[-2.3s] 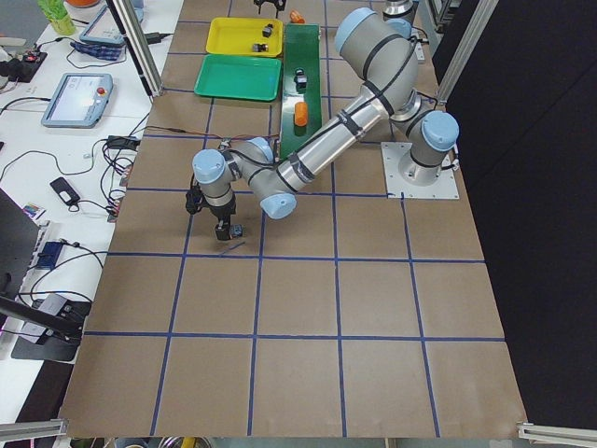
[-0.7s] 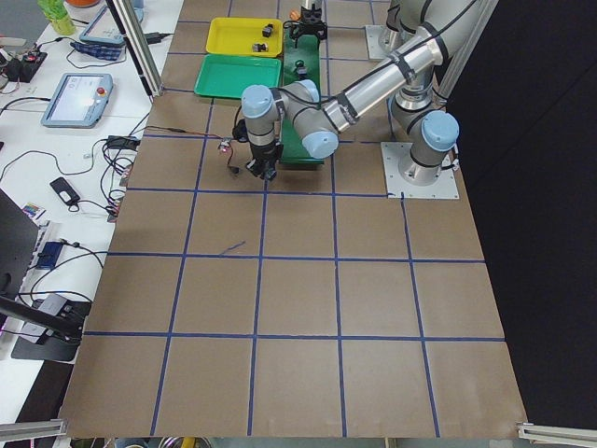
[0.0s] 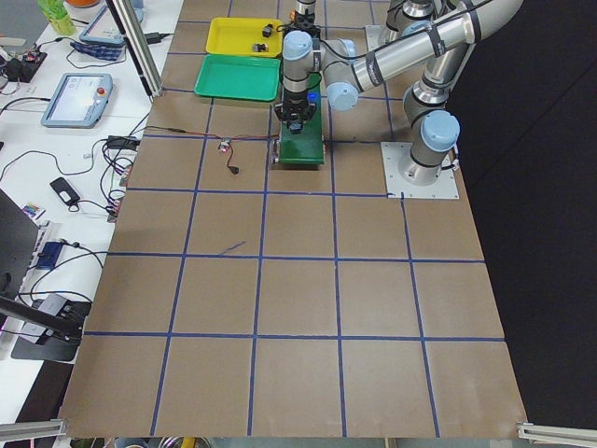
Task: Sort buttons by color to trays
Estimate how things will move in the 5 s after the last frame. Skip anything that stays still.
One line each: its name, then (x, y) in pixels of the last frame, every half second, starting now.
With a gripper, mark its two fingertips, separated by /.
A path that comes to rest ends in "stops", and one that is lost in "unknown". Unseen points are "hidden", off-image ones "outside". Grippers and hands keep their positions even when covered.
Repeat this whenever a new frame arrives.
black push button with green cap: (295, 126) (297, 127) (299, 128) (299, 124) (299, 121) (299, 119) (300, 115) (300, 110) (300, 107) (299, 105) (299, 101)
orange cylinder: hidden hidden hidden hidden hidden (300, 83) (300, 81) (300, 78) (300, 75) (300, 73) (300, 70)
robot's left gripper: (288, 129)/(300, 128) (295, 129)/(306, 129) (289, 129)/(311, 128) (279, 120)/(303, 117) (269, 113)/(289, 102) (268, 104)/(278, 86) (287, 90)/(291, 71) (291, 84)/(292, 65) (290, 83)/(292, 63) stops
robot's right gripper: (310, 52)/(290, 51) (308, 56)/(288, 55) (310, 59)/(291, 58) (301, 57)/(294, 57) (273, 49)/(265, 47) (249, 67)/(239, 65) (253, 63)/(232, 58) (269, 32)/(248, 28) (292, 23)/(272, 21) (294, 24)/(273, 22) (294, 32)/(274, 32)

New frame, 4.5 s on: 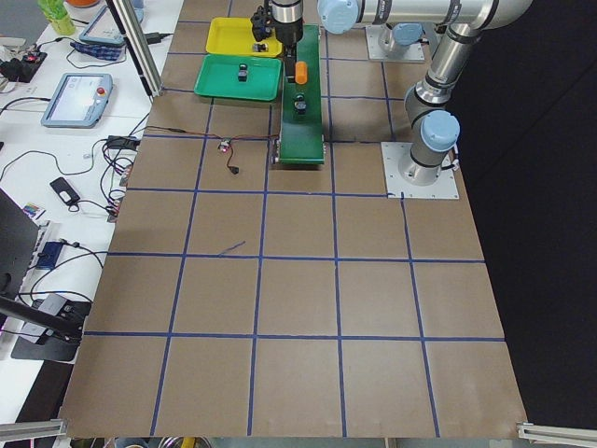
black push button with green cap: (299, 105) (299, 101) (300, 99) (300, 96) (300, 94) (300, 91) (300, 88) (300, 86) (300, 83) (300, 80) (300, 77)
orange cylinder: (300, 73) (300, 69) (300, 67) (300, 64) (301, 62) (301, 60) (301, 58) (301, 55) (301, 53) stops
robot's right gripper: (294, 24)/(273, 22) (294, 32)/(274, 32) (305, 37)/(286, 39) (315, 42)/(296, 45) (317, 41)/(297, 43) (314, 42)/(294, 42) stops

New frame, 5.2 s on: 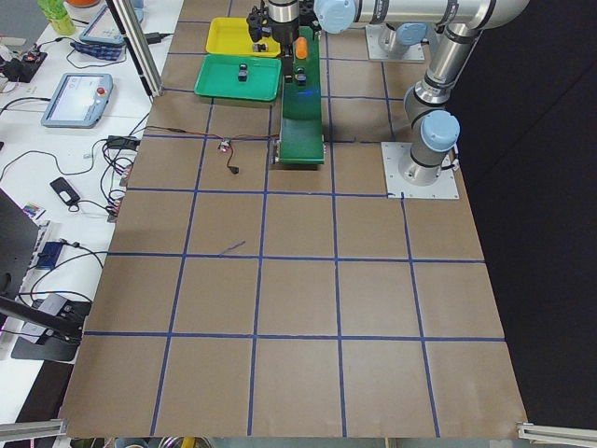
black push button with green cap: (300, 77) (300, 74) (300, 71) (300, 69) (300, 67) (300, 65) (300, 62) (300, 60) (300, 58) (300, 55) (300, 52)
orange cylinder: (301, 48) (301, 45) (301, 43) (301, 41) (301, 39) (301, 37) (301, 36) (301, 34) (301, 32) stops

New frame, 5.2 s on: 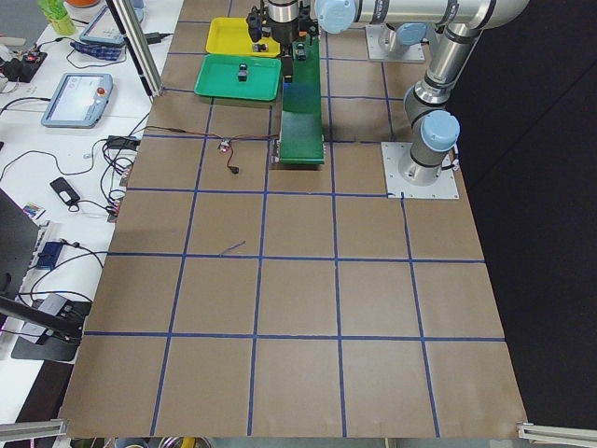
black push button with green cap: (300, 51) (300, 50) (299, 48) (290, 51) (272, 61) (253, 71) stops
orange cylinder: (302, 27) hidden hidden hidden hidden (312, 19) stops
robot's right gripper: (310, 46)/(290, 46) (310, 46)/(290, 46) (303, 48)/(294, 48) (297, 45)/(289, 44) (269, 39)/(262, 38) (255, 44)/(243, 42) (263, 40)/(241, 37) (275, 17)/(254, 19) outside outside outside

